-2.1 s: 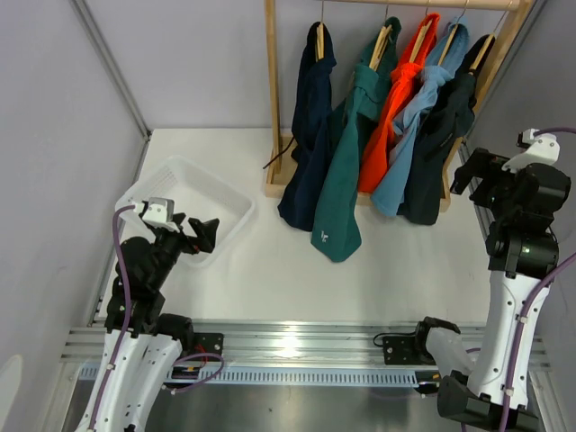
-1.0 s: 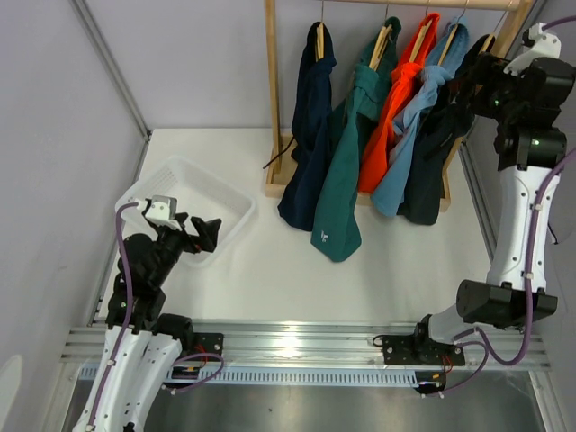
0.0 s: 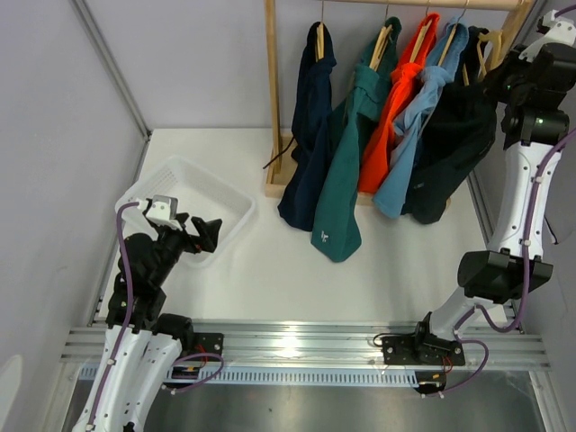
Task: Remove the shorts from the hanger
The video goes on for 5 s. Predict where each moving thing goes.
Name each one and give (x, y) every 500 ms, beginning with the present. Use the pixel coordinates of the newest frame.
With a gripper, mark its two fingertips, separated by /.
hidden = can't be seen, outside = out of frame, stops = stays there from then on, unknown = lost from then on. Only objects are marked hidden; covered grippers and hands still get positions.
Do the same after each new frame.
black shorts: (448, 133) (457, 143) (449, 187) (411, 250) (403, 258) (401, 259) (396, 258) (396, 259) (389, 259) (392, 262) (393, 269)
wooden hanger: (482, 58) (488, 66) (460, 125) (391, 218) (370, 228) (366, 229) (355, 227) (348, 233) (336, 229) (340, 214) (329, 232)
robot's left gripper: (189, 214)/(220, 219) (189, 214)/(220, 219) (200, 212)/(229, 220) (266, 230)/(282, 247) (319, 237)/(344, 239) (333, 225)/(335, 225) (295, 218)/(295, 218) (292, 226)/(292, 226) (278, 221)/(278, 221) (260, 217)/(282, 225) (267, 225)/(277, 262)
robot's right gripper: (492, 75)/(494, 75) (504, 65)/(506, 65) (495, 151)/(497, 150) (424, 236)/(425, 235) (402, 241)/(403, 240) (399, 242)/(400, 241) (399, 244)/(400, 243) (395, 251)/(395, 250) (393, 247)/(393, 246) (395, 221)/(396, 220) (367, 243)/(367, 242)

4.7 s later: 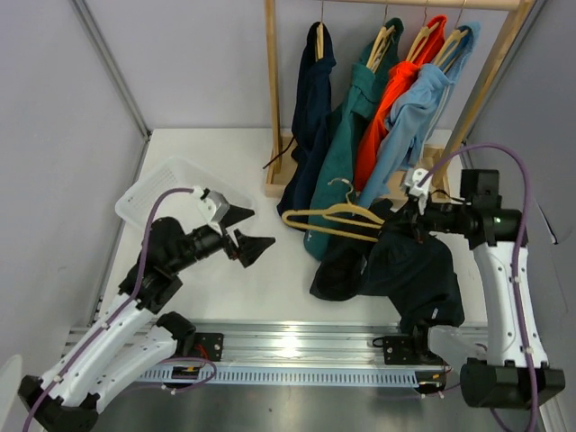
wooden hanger: (336, 220) (323, 243) (315, 255) (317, 260) (327, 265) (335, 267) (329, 260) (310, 252) (303, 250) (303, 259) (304, 271)
robot's left gripper: (255, 212)/(275, 238) (288, 243)/(291, 280) (302, 258)/(302, 258) (303, 266)/(303, 266) (321, 270)/(321, 270) (331, 272)/(331, 272) (307, 267)/(307, 267) (275, 265)/(275, 265) (275, 257)/(275, 257) (267, 269)/(267, 269) (273, 272)/(273, 272)
robot's right gripper: (384, 224)/(384, 223) (359, 247)/(359, 245) (359, 246)/(359, 244) (367, 232)/(380, 200) (369, 245)/(390, 225) (387, 227)/(389, 226) (413, 218)/(413, 218) (402, 234)/(402, 234) (393, 264)/(405, 238) (381, 275)/(381, 241) (367, 291)/(363, 274)

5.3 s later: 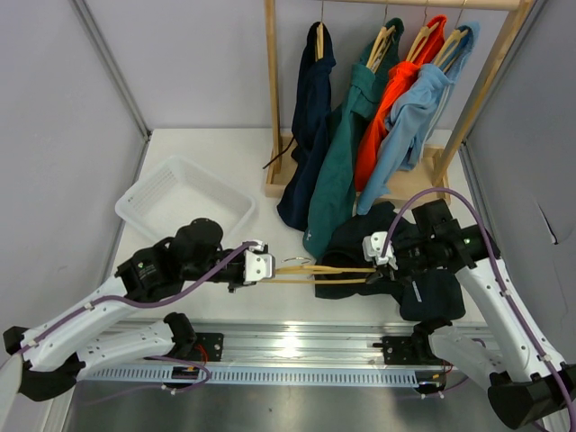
wooden hanger: (304, 274) (311, 264) (350, 180) (423, 119) (493, 121) (489, 117) (488, 77) (485, 58) (476, 67) (474, 71) (469, 74)
robot's left gripper: (274, 273)/(274, 273) (255, 233)/(267, 274) (222, 218)/(248, 250) (234, 230)/(259, 258) (234, 231)/(259, 259) (234, 231)/(259, 259) (235, 231)/(260, 259) (235, 232)/(260, 259) (239, 234)/(262, 263) (247, 239)/(267, 271) (254, 245)/(271, 280)
robot's right gripper: (366, 280)/(366, 280) (374, 275)/(374, 275) (405, 229)/(405, 229) (445, 197)/(445, 197) (476, 201)/(476, 201) (477, 176)/(478, 176) (483, 129)/(483, 129) (470, 117)/(471, 117) (450, 133)/(477, 133) (447, 192)/(486, 185) (397, 282)/(405, 251)

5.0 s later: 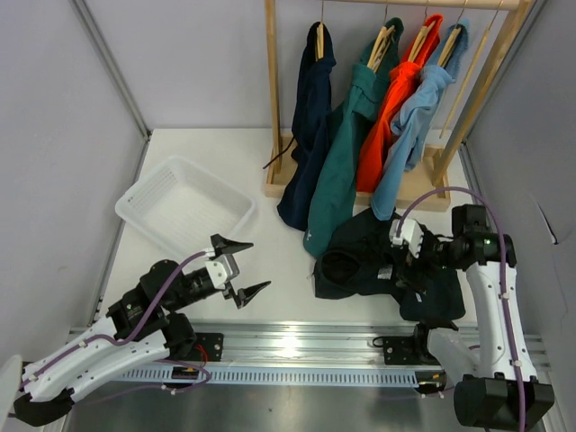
black shorts: (388, 263) (388, 263) (376, 258) (357, 249) (350, 247) (329, 240) (236, 195) (166, 153) (169, 171) (173, 203) (180, 218)
robot's left gripper: (254, 245)/(271, 280) (256, 246)/(272, 281) (259, 248)/(273, 284) (291, 231)/(304, 268) (344, 215)/(360, 249) (343, 223)/(344, 223) (203, 145)/(204, 145) (158, 92)/(158, 92) (143, 121)/(143, 121) (177, 174)/(177, 174) (167, 214)/(193, 203)
robot's right gripper: (397, 282)/(405, 251) (390, 269)/(400, 245) (374, 248)/(374, 248) (331, 205)/(331, 205) (343, 207)/(343, 207) (368, 206)/(369, 193) (391, 212)/(414, 184) (387, 237)/(408, 216) (383, 251)/(402, 228) stops

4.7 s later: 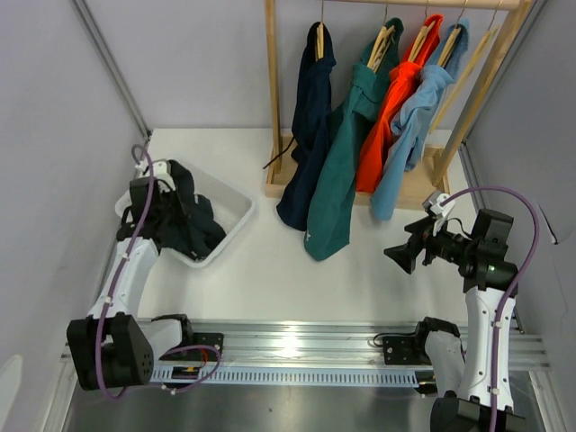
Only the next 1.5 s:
black shorts: (178, 216) (181, 220) (183, 224) (184, 226)
robot's left gripper: (182, 207)/(186, 206) (162, 197)/(189, 186) (197, 206)/(222, 213) (197, 212)/(224, 222)
robot's right gripper: (385, 250)/(405, 228) (388, 247)/(409, 227) (404, 230)/(432, 221) (439, 211)/(472, 221)

